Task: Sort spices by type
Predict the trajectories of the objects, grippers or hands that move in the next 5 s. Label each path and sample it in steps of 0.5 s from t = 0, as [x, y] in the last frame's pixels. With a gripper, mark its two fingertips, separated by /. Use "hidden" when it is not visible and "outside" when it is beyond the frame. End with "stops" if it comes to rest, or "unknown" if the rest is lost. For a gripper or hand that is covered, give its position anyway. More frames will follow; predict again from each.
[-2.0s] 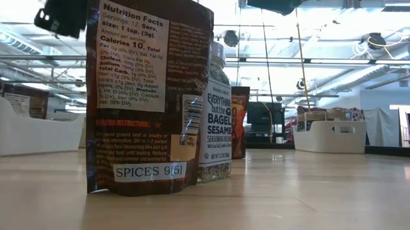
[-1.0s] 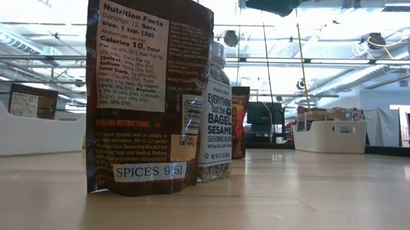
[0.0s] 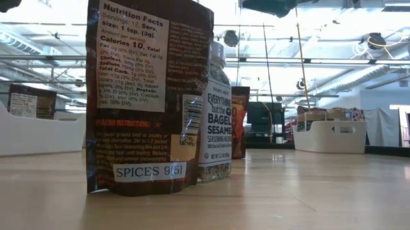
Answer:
white plastic bin: [35, 130] [35, 130] [35, 130] [35, 130] [35, 130] [36, 130] [37, 129] [38, 129] [41, 129] [44, 129] [46, 128]
brown seasoning pouch: hidden hidden hidden hidden hidden [30, 62] [47, 77] [65, 93] [65, 92] [65, 91] [46, 97]
robot's left gripper: outside outside outside outside outside [21, 42]/[21, 42] [49, 60]/[49, 60] [60, 76]/[60, 76] [64, 86]/[65, 86] [62, 80]/[62, 80] [37, 79]/[37, 79]
robot's right gripper: outside/[244, 4] outside/[244, 4] outside/[244, 4] outside/[243, 4] outside/[226, 6] outside [222, 15]/[222, 15] [221, 19]/[221, 19] [221, 19]/[221, 19] [221, 20]/[221, 20] [222, 23]/[222, 23]

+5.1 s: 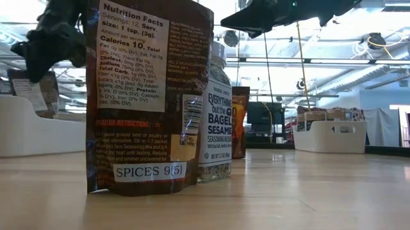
brown seasoning pouch: [36, 100] [38, 106] [42, 113] [42, 113] [43, 114] [44, 115] [47, 117] [48, 118] [53, 118] stops
robot's left gripper: [29, 82]/[29, 82] [32, 88]/[33, 88] [30, 93]/[35, 93] [38, 96]/[45, 96] [41, 96]/[42, 96] [42, 97]/[42, 97] [47, 100]/[47, 100] [46, 100]/[49, 100] [52, 96]/[59, 97] [85, 73]/[94, 70] [162, 53]/[165, 43]
robot's right gripper: [222, 23]/[222, 23] [220, 15]/[220, 15] [220, 16]/[220, 16] [220, 16]/[220, 16] [221, 16]/[221, 16] [221, 16]/[221, 16] [220, 16]/[220, 16] [220, 16]/[220, 16] [220, 16]/[220, 16] [221, 19]/[221, 19] [230, 38]/[230, 38]

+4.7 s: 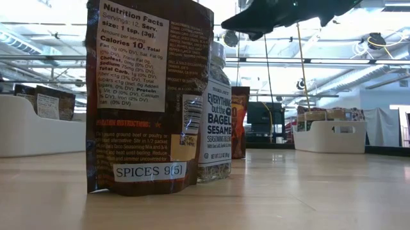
brown seasoning pouch: hidden hidden hidden hidden hidden hidden hidden hidden hidden [75, 73] [74, 87]
robot's left gripper: [117, 66]/[124, 60] [175, 62]/[178, 54] [185, 80]/[187, 78] [195, 102]/[194, 103] [195, 119]/[194, 121] [191, 121]/[191, 121] [182, 87]/[182, 87] [136, 52]/[136, 52] [90, 61]/[90, 61] [78, 65]/[78, 65] [70, 84]/[70, 84]
robot's right gripper: [223, 25]/[223, 25] [234, 44]/[234, 44] [243, 49]/[243, 49] [248, 60]/[248, 60] [249, 61]/[249, 61] [249, 61]/[249, 61] [249, 61]/[249, 61] [245, 55]/[245, 55] stops

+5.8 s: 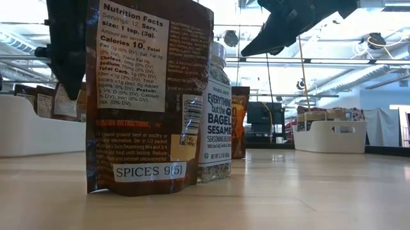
brown and orange taco seasoning pouch: [228, 123] [228, 123] [228, 123] [228, 123] [228, 123] [228, 123] [228, 123] [228, 123] [222, 121] [218, 119] [218, 119]
robot's left gripper: [74, 100]/[74, 100] [76, 102]/[76, 102] [76, 101]/[77, 102] [74, 101]/[79, 103] [85, 89]/[93, 91] [127, 54]/[134, 49] [173, 55]/[177, 48] [213, 85]/[218, 83] [211, 101]/[214, 100] [206, 104]/[206, 104] [196, 77]/[196, 77]
robot's right gripper: [243, 53]/[243, 53] [243, 53]/[243, 53] [243, 53]/[243, 53] [243, 53]/[243, 53] [243, 53]/[243, 53] [243, 53]/[243, 53] [250, 63]/[250, 63] stops

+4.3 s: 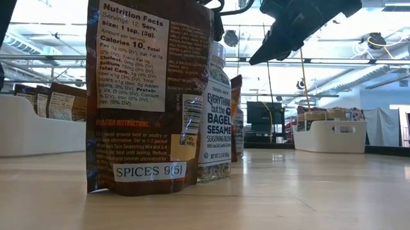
robot's left gripper: [213, 100]/[213, 100] [197, 94]/[197, 93] [199, 71]/[199, 69] [220, 83]/[216, 82] [222, 90]/[217, 91] [207, 96]/[207, 96] [155, 92]/[155, 92] [142, 94]/[142, 94] [137, 80]/[137, 80] [124, 96]/[124, 96] [126, 54]/[126, 54]

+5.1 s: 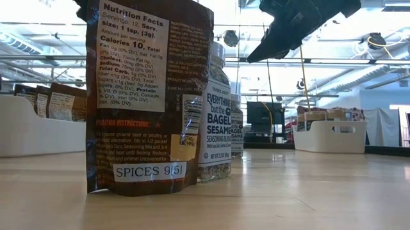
robot's left gripper: [120, 49]/[120, 49] [98, 32]/[98, 32] [125, 33]/[125, 33] [167, 62]/[167, 62] [167, 90]/[167, 90] [173, 89]/[167, 90] [188, 66]/[189, 61] [183, 60]/[198, 44] [189, 26]/[202, 12] [186, 53]/[201, 42] [160, 76]/[178, 68]
robot's right gripper: [249, 59]/[249, 59] [249, 59]/[249, 59] [246, 55]/[246, 55] [245, 54]/[245, 54] [245, 54]/[245, 54] [245, 54]/[245, 54] [246, 55]/[246, 55] [246, 55]/[246, 55] [250, 61]/[250, 61] [269, 83]/[269, 83] [269, 84]/[269, 84]

